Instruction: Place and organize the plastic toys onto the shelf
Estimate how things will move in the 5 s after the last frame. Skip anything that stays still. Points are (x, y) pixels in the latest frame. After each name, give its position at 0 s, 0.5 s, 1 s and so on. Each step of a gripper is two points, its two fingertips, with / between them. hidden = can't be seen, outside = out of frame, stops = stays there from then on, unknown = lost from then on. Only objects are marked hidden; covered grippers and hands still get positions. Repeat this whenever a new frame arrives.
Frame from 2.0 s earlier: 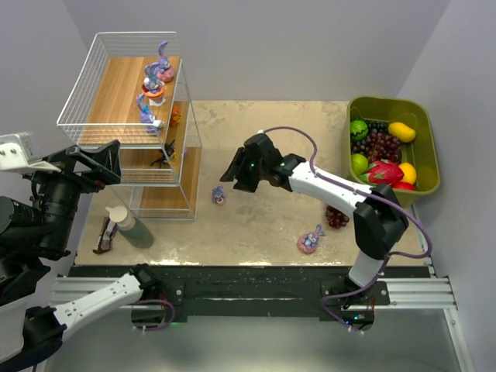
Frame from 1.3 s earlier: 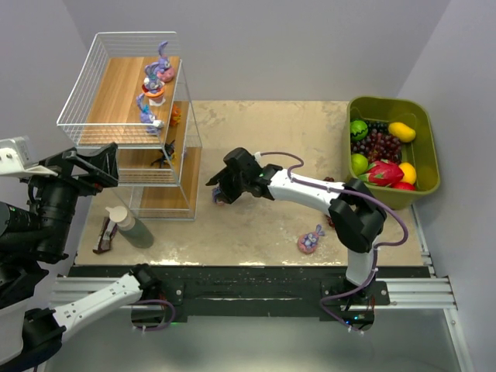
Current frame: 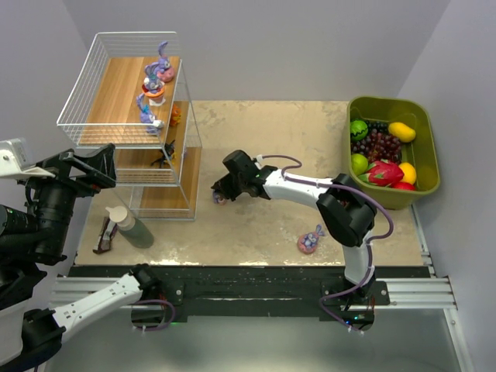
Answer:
small purple bunny toy: (219, 195) (206, 188) (191, 181) (188, 179) (186, 178) (184, 177) hidden hidden hidden hidden hidden
robot's right gripper: (214, 188)/(216, 191) (203, 181)/(203, 181) (189, 178)/(189, 178) (187, 177)/(187, 177) (182, 177)/(182, 177) (179, 177)/(179, 177) (177, 176)/(180, 178) (176, 175)/(181, 177) (172, 174)/(181, 176) (170, 171)/(175, 171) (169, 173)/(173, 173)

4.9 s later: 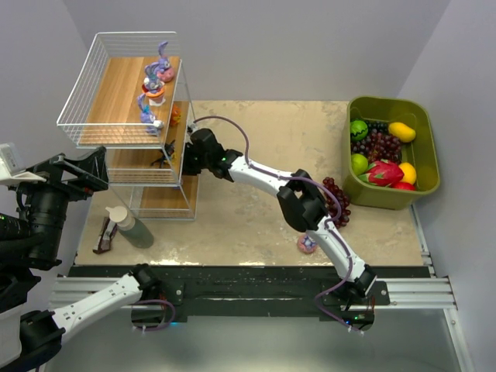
robot's right gripper: (169, 173)/(173, 173) (172, 173)/(172, 173) (174, 173)/(175, 173) (178, 176)/(178, 176) (178, 174)/(179, 174) (187, 161)/(187, 161) (188, 162)/(188, 163) (188, 163)/(188, 163) (184, 166)/(185, 166) stops

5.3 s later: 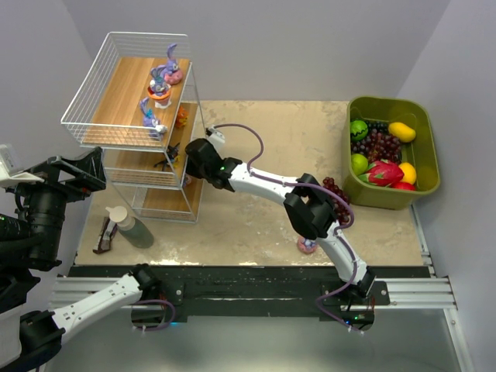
purple bunny toy with pink donut: (309, 241) (309, 241) (309, 241) (309, 241) (309, 241) (309, 241) (304, 239) (288, 230) (269, 219) (250, 208) (245, 207)
robot's left gripper: (59, 156)/(97, 147) (59, 156)/(97, 147) (58, 156)/(96, 147) (65, 151)/(103, 144) (84, 147)/(122, 144) (89, 146)/(127, 145) (92, 145)/(130, 144) (92, 144)/(130, 143) (87, 142)/(125, 140) (89, 141)/(127, 139) (90, 140)/(128, 137)
robot's right gripper: (182, 165)/(187, 167) (179, 163)/(186, 166) (195, 173)/(198, 174) (246, 151)/(253, 156) (305, 201)/(313, 208) (309, 216)/(328, 233) (301, 231)/(318, 244) (281, 219)/(289, 221) (231, 196)/(241, 193) (222, 195)/(241, 185) (230, 207)/(247, 193)

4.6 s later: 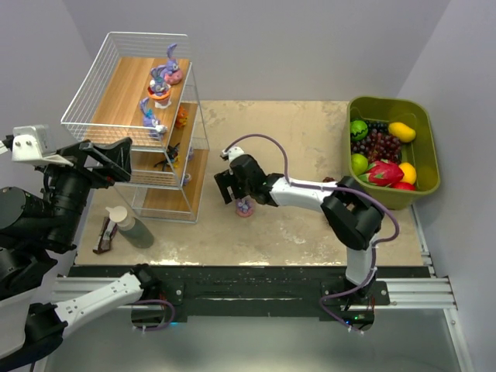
purple bunny toy with pink donut: (245, 205) (245, 207) hidden hidden (209, 186) (195, 193) (192, 195) (192, 196) (192, 198) stops
robot's left gripper: (90, 140)/(128, 138) (88, 138)/(125, 135) (84, 138)/(121, 135) (89, 138)/(125, 135) (87, 138)/(123, 134) (86, 138)/(122, 134) stops
robot's right gripper: (223, 194)/(243, 183) (231, 212)/(248, 197) (236, 215)/(248, 202) (233, 212)/(243, 202) (202, 198)/(211, 188) (189, 202)/(197, 191) (187, 206)/(195, 195) (187, 208)/(196, 196) (186, 209)/(195, 196) (188, 205)/(199, 192) (193, 188)/(200, 183)

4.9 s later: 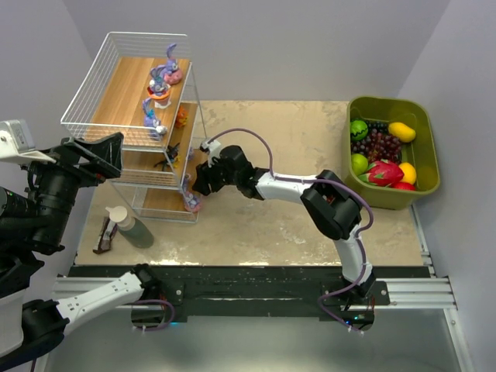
purple bunny toy with pink donut: (191, 201) (191, 202) (191, 202) (190, 202) (188, 202) (184, 202) stops
robot's right gripper: (193, 189)/(201, 182) (198, 200)/(203, 196) (197, 199)/(202, 196) (194, 198)/(199, 195) (191, 203)/(196, 199) (187, 200)/(191, 196) (183, 201)/(187, 196) (181, 202)/(185, 196) (181, 203)/(186, 195) (182, 200)/(190, 189) (215, 167)/(230, 161)

